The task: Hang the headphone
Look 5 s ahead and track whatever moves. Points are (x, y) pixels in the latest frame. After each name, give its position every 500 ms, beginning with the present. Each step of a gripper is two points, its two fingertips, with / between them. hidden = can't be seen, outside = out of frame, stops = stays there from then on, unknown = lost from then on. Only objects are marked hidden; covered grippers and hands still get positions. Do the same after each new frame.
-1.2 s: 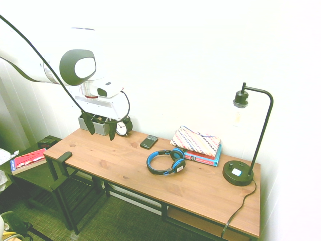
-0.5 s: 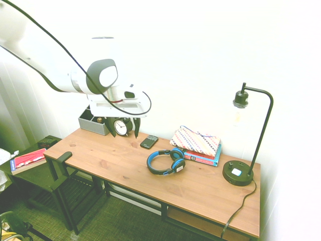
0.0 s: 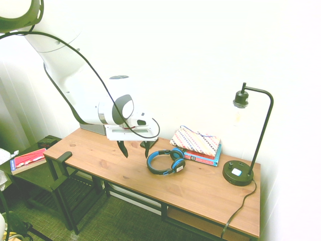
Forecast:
blue and black headphones: (166, 162) (166, 162) (166, 162) (166, 161) (166, 161) (123, 144) (70, 154) (38, 177) (46, 192) (52, 195) (59, 196)
gripper: (146, 157)/(129, 156) (150, 163)/(133, 162) (153, 163)/(140, 162) (153, 164)/(147, 163) (151, 162)/(150, 161) (117, 135)/(117, 135) (41, 144)/(41, 144) (28, 169)/(28, 169) (39, 179)/(39, 179) (48, 181)/(48, 181) (51, 178)/(50, 175)

